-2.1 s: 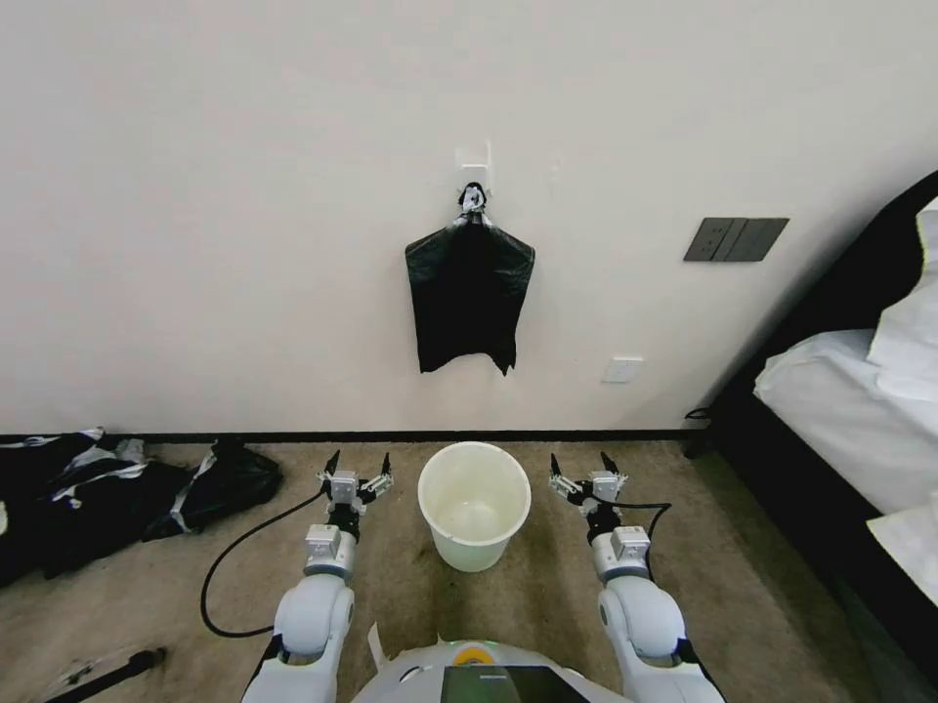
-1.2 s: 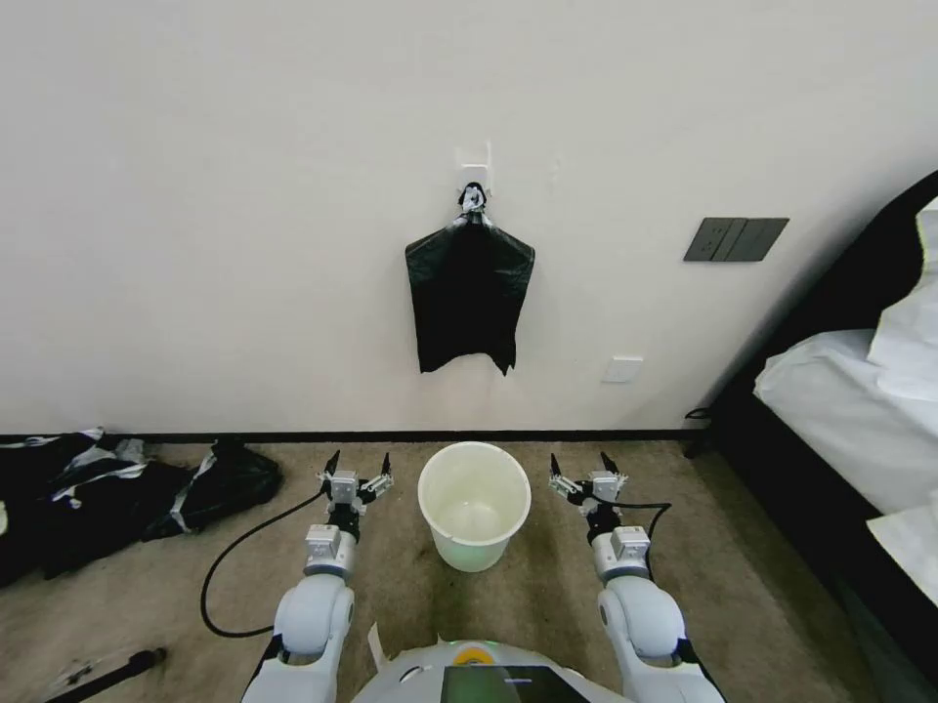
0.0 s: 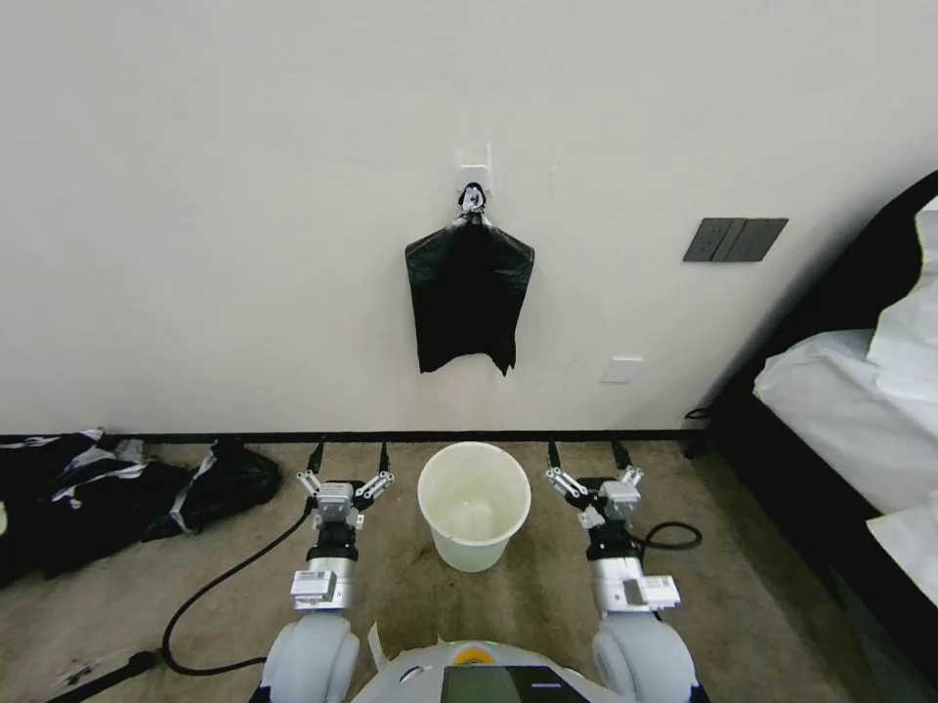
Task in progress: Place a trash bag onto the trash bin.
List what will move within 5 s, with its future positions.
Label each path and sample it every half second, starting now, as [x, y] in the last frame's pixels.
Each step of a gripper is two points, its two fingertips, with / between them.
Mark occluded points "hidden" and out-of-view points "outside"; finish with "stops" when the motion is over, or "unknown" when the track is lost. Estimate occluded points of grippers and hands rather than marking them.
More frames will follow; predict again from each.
robot's left gripper: [325, 440]/[385, 441] [319, 445]/[380, 446] [312, 450]/[375, 450] [304, 452]/[369, 451] [310, 449]/[375, 452] [308, 448]/[373, 451] stops
robot's right gripper: [615, 439]/[555, 440] [553, 392]/[507, 396] [506, 328]/[466, 326] [484, 271]/[444, 265] [485, 235]/[446, 224] [495, 224]/[456, 212] [486, 211]/[446, 200] [479, 205]/[447, 195] [470, 204]/[459, 200] [476, 204]/[466, 201] [479, 207]/[467, 203]

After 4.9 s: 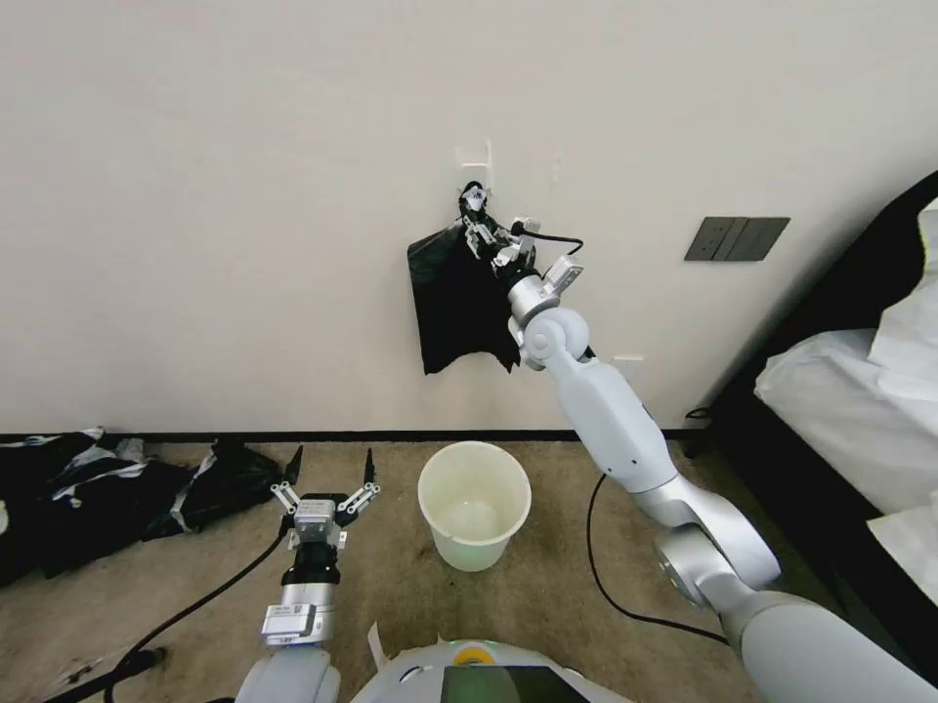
robot's right gripper: [480, 207]/[464, 202] [471, 207]/[471, 207] [471, 223]/[471, 223] [480, 222]/[468, 217] [490, 228]/[460, 216] [482, 218]/[456, 208] [476, 212]/[464, 208] [471, 211]/[471, 211] [470, 240]/[470, 240] [459, 301]/[459, 301] [461, 346]/[461, 346]

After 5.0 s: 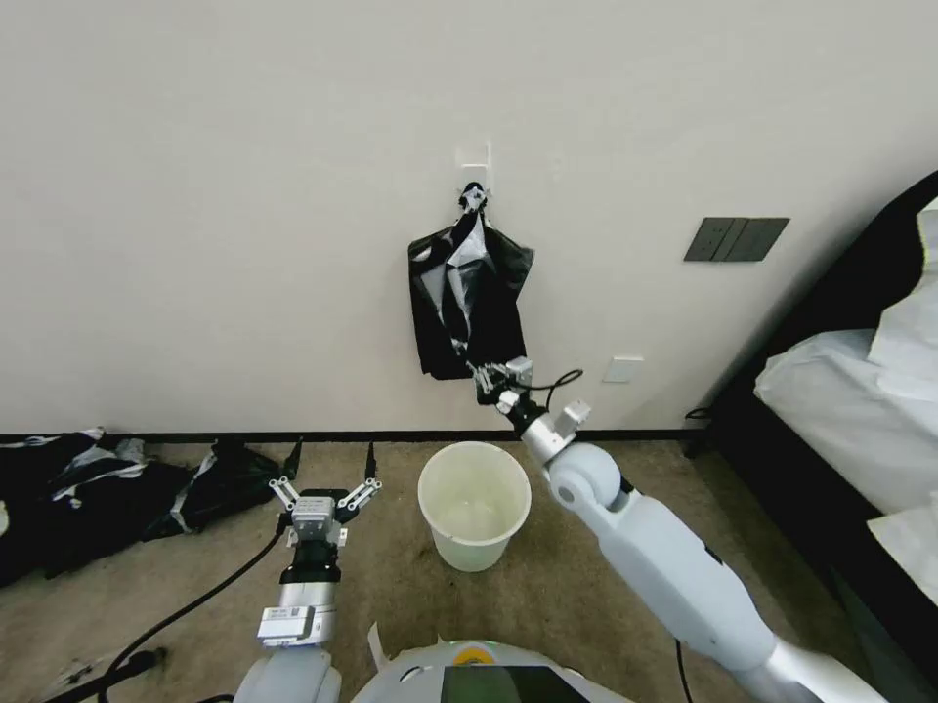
robot's left gripper: [302, 442]/[371, 444] [307, 441]/[376, 444] [308, 441]/[377, 444] [308, 441]/[377, 444] [313, 438]/[381, 442] [315, 435]/[382, 438] [316, 430]/[381, 432] [314, 427]/[380, 428] [313, 417]/[381, 421] [345, 364]/[408, 386] [361, 276]/[420, 310]
robot's right gripper: [461, 346]/[461, 346] [468, 388]/[468, 388] [463, 403]/[463, 403] [469, 390]/[465, 392] [511, 315]/[473, 335] [487, 283]/[445, 318] [486, 293]/[463, 319] [499, 298]/[495, 303] [493, 291]/[493, 291] [506, 272]/[506, 272] [496, 261]/[496, 261]

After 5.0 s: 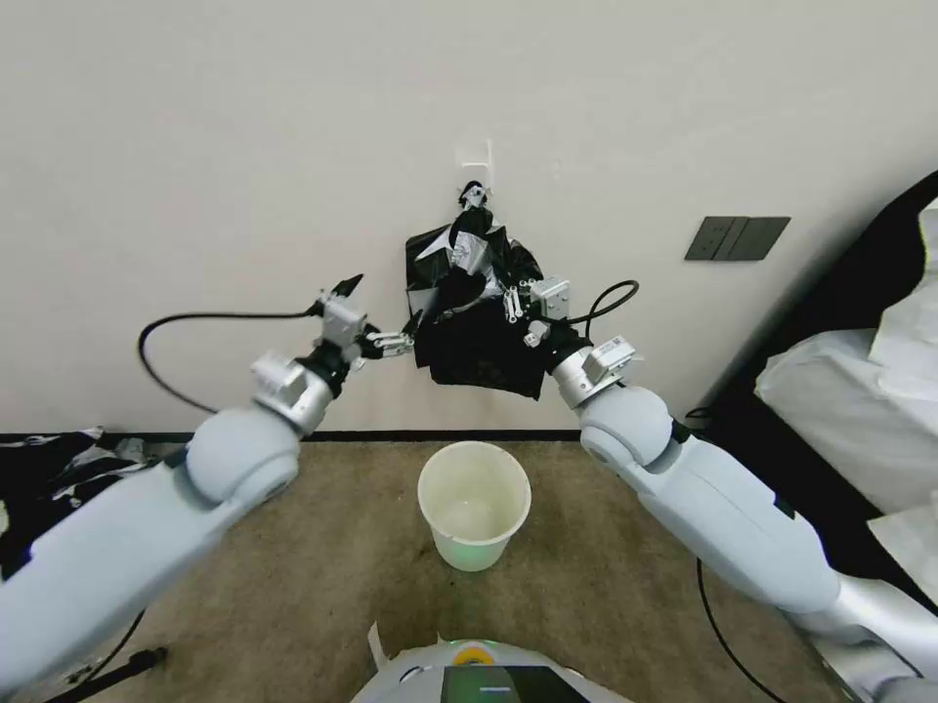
black trash bag: [482, 309] [486, 308] [488, 308] [491, 307] [490, 308] [481, 317] [473, 341] [474, 384] [479, 427] [485, 454] [481, 475]
robot's left gripper: [363, 276]/[421, 309] [390, 254]/[441, 291] [419, 262]/[459, 296] [438, 284]/[453, 298] [444, 286]/[444, 286] [417, 294]/[417, 294] [406, 315]/[407, 315] [415, 343]/[415, 344] [437, 382]/[438, 382] [446, 416]/[446, 417] [442, 454]/[442, 454]
robot's right gripper: [496, 261]/[496, 261] [501, 262]/[500, 262] [503, 259]/[503, 259] [506, 255]/[506, 255] [509, 261]/[508, 261] [519, 291]/[518, 291] [532, 329]/[532, 329] [535, 349]/[535, 349] [547, 386]/[546, 386] [538, 415]/[538, 415] [532, 460]/[532, 460]

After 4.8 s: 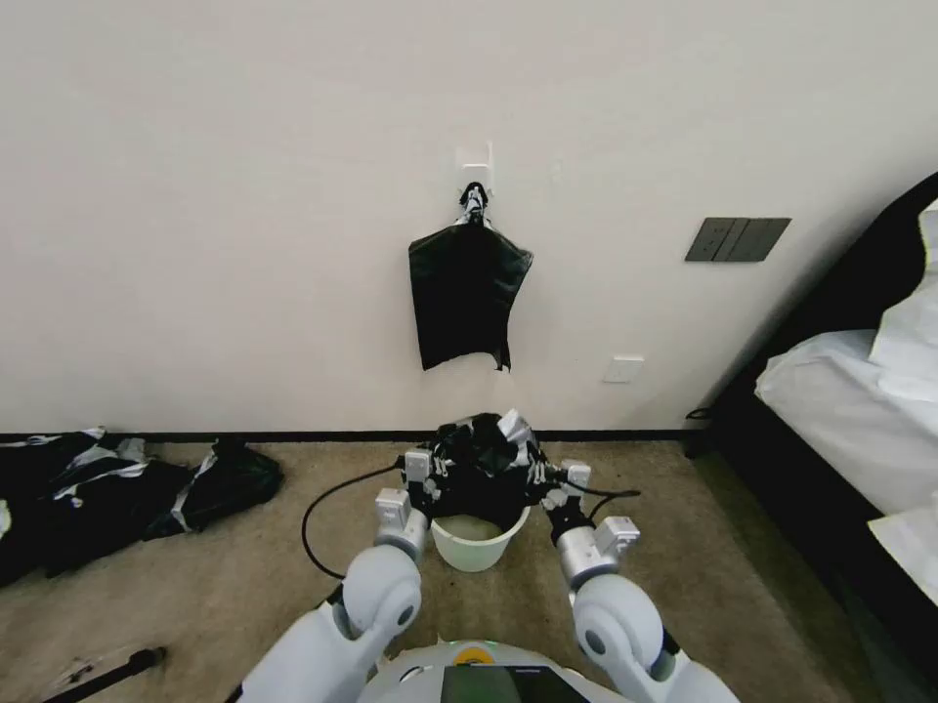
black trash bag: [482, 472] [479, 479] [476, 486] [471, 508] [470, 518] [473, 520] [473, 521] [469, 525] stops
robot's left gripper: [442, 439]/[442, 439] [435, 477]/[436, 477] [429, 502]/[429, 502] [410, 518]/[410, 518] [408, 528]/[408, 528] [412, 520]/[413, 520] [402, 525]/[416, 526] [373, 524]/[416, 528] [372, 513]/[420, 523] [363, 503]/[409, 524] [332, 479]/[385, 490]
robot's right gripper: [530, 439]/[530, 439] [530, 478]/[530, 478] [535, 505]/[535, 505] [530, 531]/[530, 531] [525, 538]/[525, 538] [525, 532]/[525, 532] [531, 540]/[520, 538] [550, 548]/[511, 546] [562, 543]/[513, 545] [555, 535]/[507, 548] [536, 468]/[486, 490]

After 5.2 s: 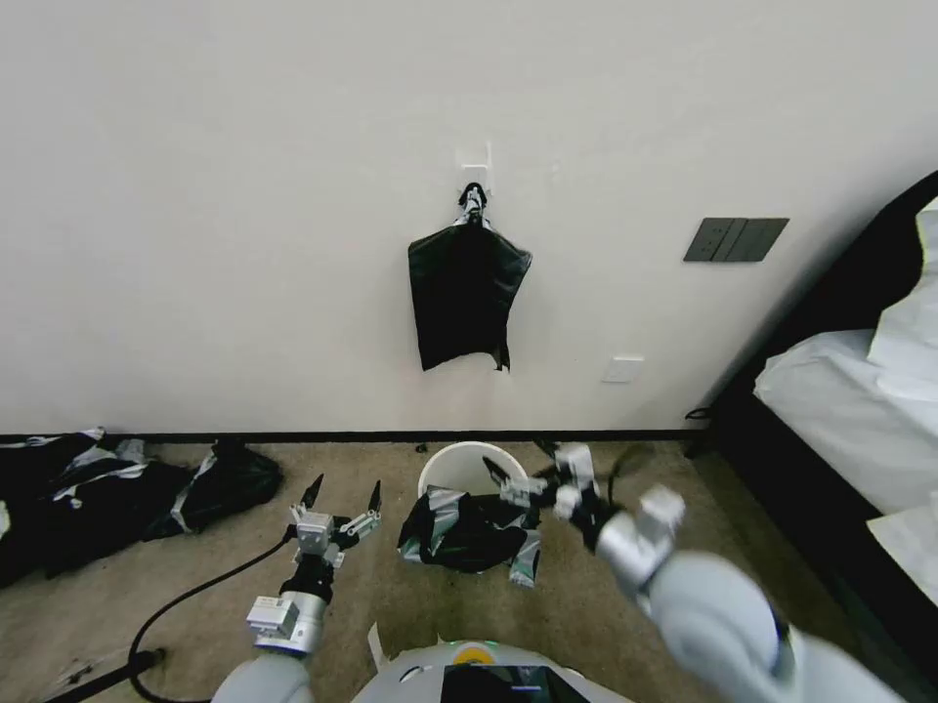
black trash bag: [471, 532] [471, 532] [471, 532] [470, 530] [465, 525] [454, 522] [460, 506] [461, 489] [457, 496] [454, 501] [453, 492]
white trash bin: [473, 504] [473, 504] [473, 504] [473, 503] [472, 499] [470, 494] [482, 479] [490, 473] [487, 487] [484, 498] [485, 498]
robot's left gripper: [324, 477]/[379, 482] [316, 482]/[375, 486] [310, 497]/[372, 500] [325, 507]/[386, 510] [318, 506]/[380, 508] [317, 505]/[379, 507] [323, 502]/[383, 503] [329, 495]/[387, 496] [328, 497]/[386, 498] [323, 498]/[382, 498] [320, 497]/[379, 496]
robot's right gripper: [534, 443]/[488, 463] [507, 424]/[477, 441] [493, 437]/[471, 464] [486, 436]/[473, 456] [485, 450]/[481, 456] [488, 454]/[487, 456] [508, 441]/[508, 441] [536, 454]/[535, 454] [531, 480]/[530, 480] [530, 489]/[529, 489] [555, 458]/[532, 457]

